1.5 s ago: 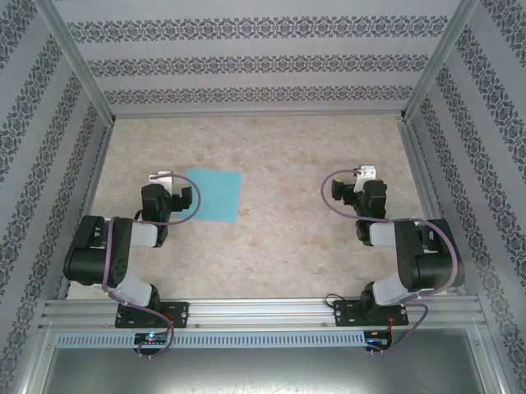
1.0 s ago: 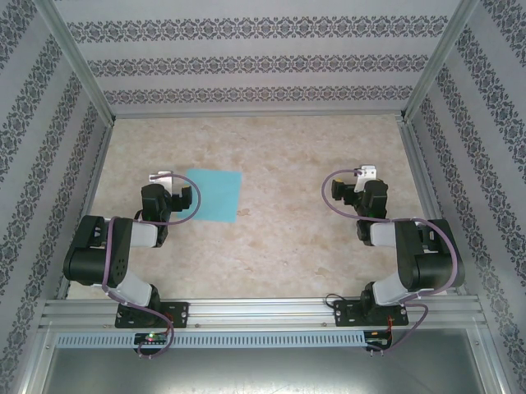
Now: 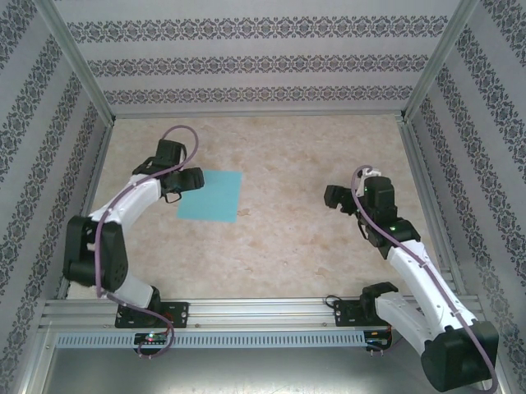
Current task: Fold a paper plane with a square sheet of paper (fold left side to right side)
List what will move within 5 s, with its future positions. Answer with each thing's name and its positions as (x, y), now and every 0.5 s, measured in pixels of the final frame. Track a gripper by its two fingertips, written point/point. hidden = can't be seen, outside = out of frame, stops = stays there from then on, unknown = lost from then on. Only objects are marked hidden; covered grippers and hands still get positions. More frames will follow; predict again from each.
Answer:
light blue paper sheet: (210, 195) (227, 200) (244, 206) (255, 210) (258, 210) (262, 211) (262, 210) (260, 209) (266, 199) (281, 167) (278, 165)
robot's left gripper: (175, 183)/(198, 180) (197, 188)/(209, 188) (220, 200)/(231, 201) (263, 212)/(273, 212) (247, 197)/(259, 196) (239, 218)/(249, 217) (238, 220)/(247, 219) (240, 218)/(248, 216) (214, 192)/(228, 187) (222, 158)/(236, 162) (251, 149)/(255, 163)
robot's right gripper: (331, 189)/(359, 194) (321, 201)/(350, 204) (322, 200)/(350, 203) (318, 203)/(347, 206) (296, 196)/(323, 198) (272, 196)/(298, 195) (265, 201)/(291, 200) (264, 206)/(278, 206) (267, 194)/(274, 194) (283, 164)/(288, 161) (283, 168)/(286, 163)

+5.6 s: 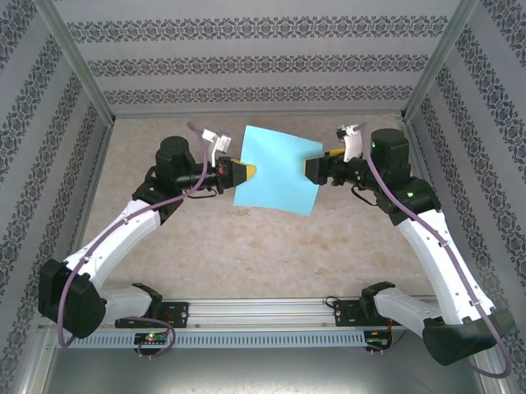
light blue paper sheet: (278, 171) (261, 209) (252, 213) (253, 212) (256, 211) (260, 210) (262, 210) (263, 212) stops
robot's left gripper: (255, 169)/(255, 169) (243, 206)/(244, 206) (234, 211)/(235, 211) (233, 211)/(238, 209) (245, 206)/(256, 201) (254, 207)/(261, 204) (257, 206)/(261, 205) (249, 206)/(258, 203) (243, 212)/(257, 208) (250, 214)/(261, 212) (248, 216)/(260, 213)
robot's right gripper: (305, 162)/(325, 156) (318, 180)/(330, 182) (285, 212)/(285, 212) (274, 219)/(274, 219) (273, 219)/(273, 219) (274, 201)/(282, 205) (265, 207)/(272, 211) (270, 211)/(270, 211) (274, 215)/(274, 215) (274, 215)/(276, 217) (293, 198)/(304, 203)

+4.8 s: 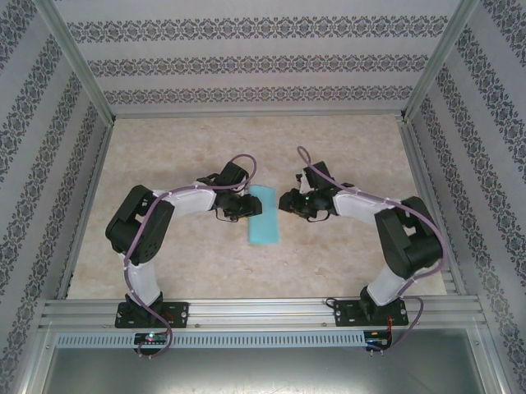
robot's left gripper: (248, 216)/(259, 213) (248, 216)/(260, 214) (248, 216)/(260, 214) (247, 216)/(260, 214) (248, 216)/(261, 214) (247, 216)/(261, 214) (247, 216)/(261, 214) (247, 216)/(261, 215) (246, 212)/(261, 211) (260, 209)/(266, 208) (256, 220)/(261, 219)
robot's right gripper: (281, 207)/(288, 210) (303, 199)/(319, 206) (308, 197)/(326, 206) (308, 198)/(326, 207) (307, 198)/(325, 207) (295, 207)/(301, 210) (274, 215)/(275, 215) (271, 219)/(272, 219) stops

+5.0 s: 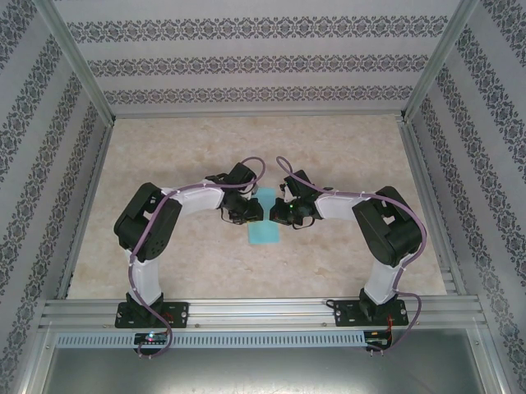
robot's left gripper: (256, 220)/(261, 219) (248, 216)/(252, 215) (254, 206)/(258, 206) (259, 217)/(263, 217) (259, 221)/(263, 220) (259, 221)/(263, 220) (259, 221)/(263, 220) (260, 221)/(264, 220) (256, 227)/(259, 227) (248, 240)/(250, 240) (257, 228)/(259, 228)
robot's right gripper: (272, 219)/(272, 220) (272, 219)/(272, 220) (271, 220)/(272, 220) (272, 220)/(272, 220) (271, 219)/(272, 220) (268, 201)/(268, 201) (266, 205)/(266, 205) stops

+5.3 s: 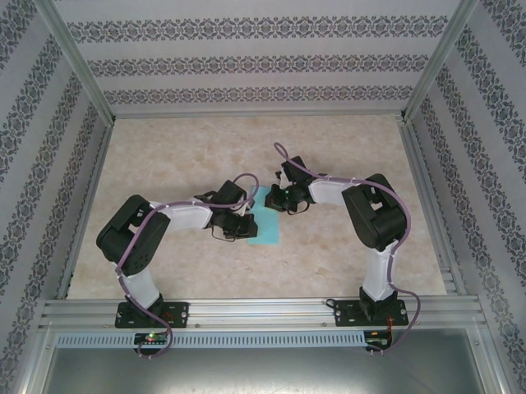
robot's left gripper: (255, 235)/(256, 235) (250, 243)/(252, 242) (247, 239)/(248, 239) (254, 224)/(255, 224) (254, 228)/(255, 228) (250, 232)/(251, 232) (250, 238)/(250, 238) (250, 245)/(250, 245) (249, 244)/(249, 244) (259, 228)/(259, 227) (259, 229)/(259, 229)

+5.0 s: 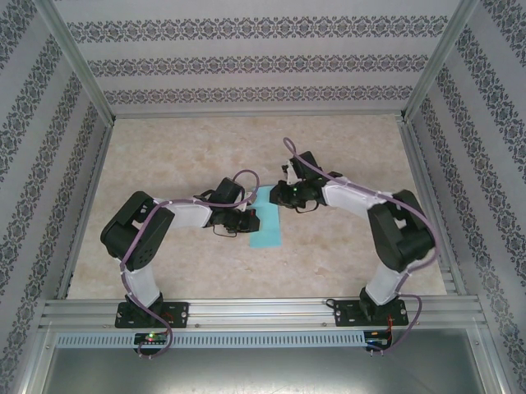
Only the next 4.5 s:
robot's left gripper: (259, 229)/(259, 229) (260, 230)/(261, 230) (262, 221)/(263, 221) (263, 215)/(264, 215) (261, 215)/(261, 215) (255, 212)/(256, 212) (252, 195)/(252, 195) (255, 188)/(255, 188) (236, 177)/(236, 177) (248, 211)/(249, 211)
robot's right gripper: (271, 201)/(275, 202) (274, 235)/(274, 235) (277, 238)/(277, 238) (277, 238)/(277, 239) (277, 239)/(277, 239) (277, 239)/(277, 239) (277, 239)/(277, 239) (276, 236)/(276, 236) (277, 237)/(277, 237) (282, 212)/(292, 215)

